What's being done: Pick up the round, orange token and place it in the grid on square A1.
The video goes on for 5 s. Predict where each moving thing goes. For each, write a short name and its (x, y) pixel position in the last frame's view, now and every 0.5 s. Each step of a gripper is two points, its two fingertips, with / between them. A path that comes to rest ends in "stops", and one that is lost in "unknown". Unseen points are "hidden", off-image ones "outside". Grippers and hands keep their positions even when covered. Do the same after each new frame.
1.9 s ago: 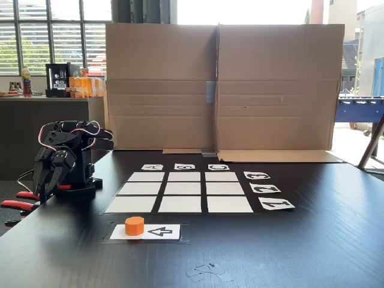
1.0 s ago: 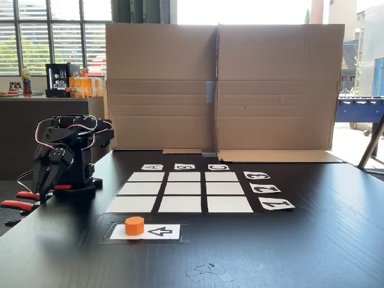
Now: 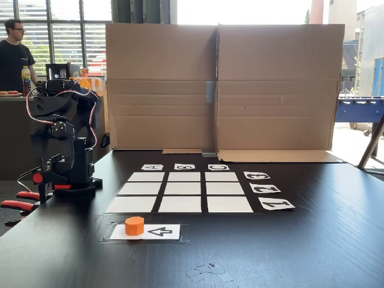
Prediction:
orange token: (134, 226) (134, 226) (134, 226) (134, 226) (134, 226) (134, 226) (134, 226) (134, 226) (132, 225) (122, 184) (115, 174)
black robot gripper: (42, 169)/(68, 170) (67, 177)/(99, 173) (87, 188)/(122, 181) (99, 203)/(134, 196) (110, 218)/(146, 211) (119, 227)/(155, 217) (122, 229)/(158, 221) (122, 230)/(149, 226) (121, 229)/(144, 226) (112, 189)/(134, 185) (105, 179)/(127, 175)

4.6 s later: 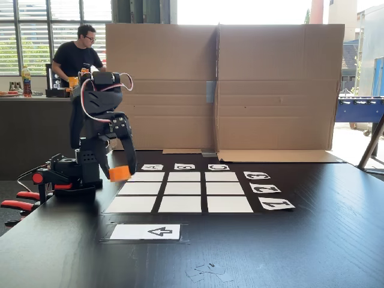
orange token: (119, 173) (113, 174) (107, 174) (101, 174) (113, 186) (122, 195) (125, 197) (126, 198) stops
black robot gripper: (109, 179)/(132, 175) (103, 179)/(125, 175) (98, 180)/(118, 175) (92, 180)/(112, 176) (104, 192)/(122, 187) (113, 200)/(131, 195) (116, 201)/(134, 197) (117, 203)/(135, 197) (118, 203)/(138, 197) (119, 203)/(144, 194) (124, 200)/(155, 187)

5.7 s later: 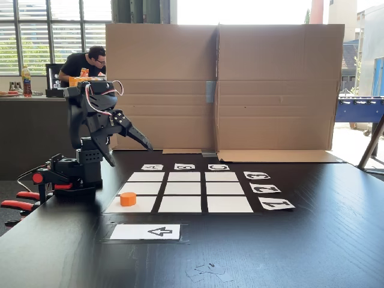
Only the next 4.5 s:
black robot gripper: (113, 167)/(151, 151) (67, 139)/(107, 124) (37, 150)/(74, 147) (34, 179)/(56, 177) (34, 184)/(49, 184) (33, 187)/(45, 187) (33, 191)/(41, 190) (33, 194)/(37, 194) stops

